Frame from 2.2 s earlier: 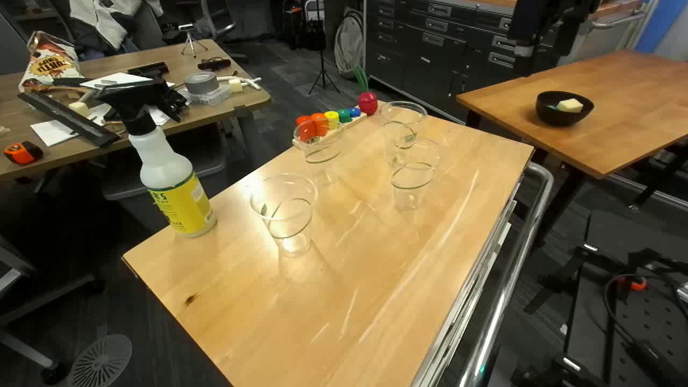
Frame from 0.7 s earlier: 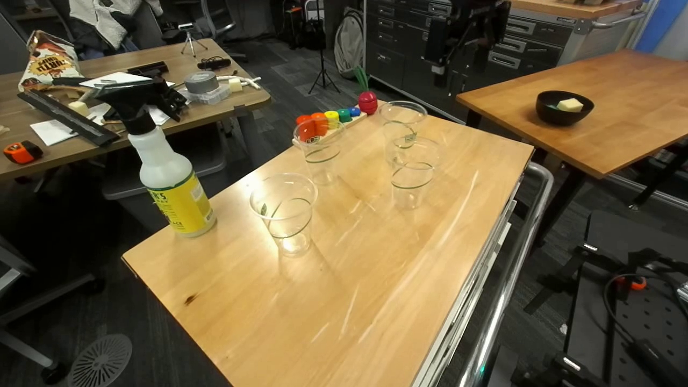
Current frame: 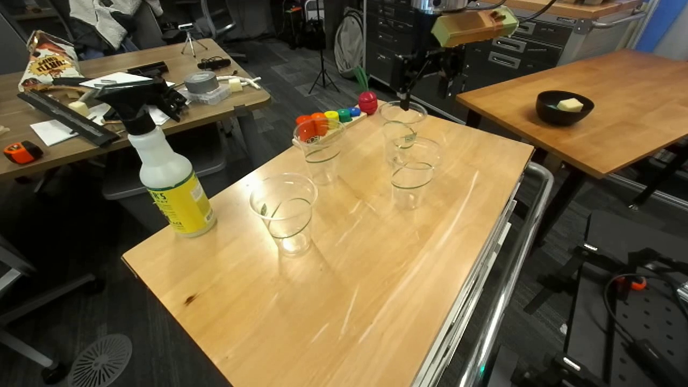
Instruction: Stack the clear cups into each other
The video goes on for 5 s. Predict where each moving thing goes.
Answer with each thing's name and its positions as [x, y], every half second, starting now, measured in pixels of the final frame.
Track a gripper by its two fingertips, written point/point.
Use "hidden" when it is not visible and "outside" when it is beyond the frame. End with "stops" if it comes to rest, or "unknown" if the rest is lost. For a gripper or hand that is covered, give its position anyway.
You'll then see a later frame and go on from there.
clear plastic cup: [401, 132] [401, 130] [401, 128] [400, 115] [398, 83] [401, 63] [420, 90] [438, 117] [422, 136] [419, 164] [420, 167]
gripper: [439, 100]/[405, 110] [425, 111]/[406, 116] [415, 113]/[411, 113] [416, 111]/[413, 111] [403, 61]/[400, 60] [426, 45]/[423, 44] [453, 80]/[451, 80] [456, 99]/[454, 99] [441, 114]/[439, 114] [453, 119]/[435, 123] [468, 122]/[442, 137]

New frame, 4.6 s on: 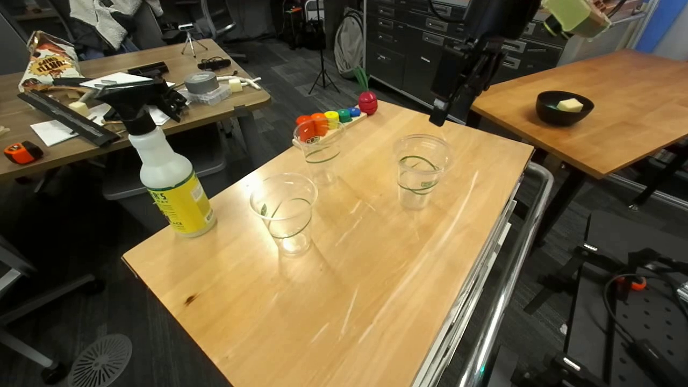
clear plastic cup: [419, 168] [420, 167] [424, 165] [427, 163] [430, 164] [423, 156] [392, 107] [343, 68] [320, 81] [320, 94] [319, 103]
clear plastic cup: [418, 173] [419, 172] [422, 170] [426, 168] [428, 169] [421, 163] [392, 114] [344, 75] [321, 88] [322, 101] [321, 110]
gripper: [456, 118]/[436, 125] [467, 125]/[442, 142] [450, 131]/[423, 149] [445, 140]/[433, 148] [451, 142]/[448, 144] [449, 143]/[447, 145] [421, 86]/[418, 87] [368, 34]/[364, 35] [339, 54]/[336, 55] [348, 68]/[344, 69] [339, 72]/[335, 72]

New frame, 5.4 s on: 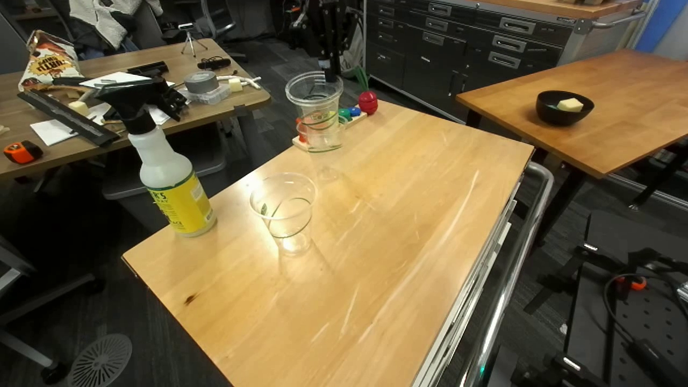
clear plastic cup: [317, 110] [326, 144] [326, 144] [328, 144] [330, 143] [332, 141] [332, 130] [315, 106] [285, 99] [270, 128] [270, 151]
clear plastic cup: [318, 116] [327, 148] [327, 148] [329, 148] [331, 148] [332, 145] [334, 135] [317, 113] [288, 107] [273, 137] [272, 160]
clear plastic cup: [325, 151] [327, 153] [327, 153] [329, 152] [331, 152] [333, 150] [335, 140] [319, 120] [290, 115] [275, 146] [274, 168]
gripper: [335, 81]/[332, 83] [345, 88]/[332, 94] [363, 85]/[336, 100] [362, 100]/[335, 120] [359, 117]/[343, 128] [350, 125]/[346, 127] [352, 122]/[348, 123] [344, 82]/[339, 82] [311, 52]/[304, 51] [304, 98]/[297, 97] [297, 124]/[291, 124]

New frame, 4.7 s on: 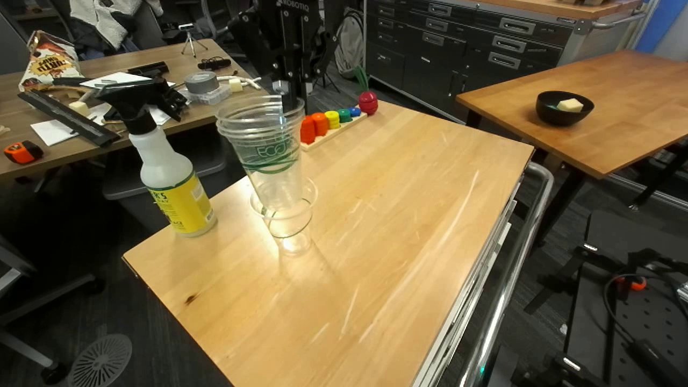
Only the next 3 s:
clear plastic cup: [268, 148] [272, 153] [286, 170] [289, 188] [293, 199] stops
clear plastic cup: [270, 157] [274, 162] [287, 177] [291, 194] [295, 205] stops
clear plastic cup: [272, 166] [276, 171] [289, 185] [292, 201] [296, 209] stops
gripper: [299, 117]/[292, 117] [300, 125]/[294, 125] [318, 143]/[313, 144] [316, 161]/[311, 162] [313, 161]/[301, 165] [323, 129]/[293, 143] [345, 27]/[304, 40]

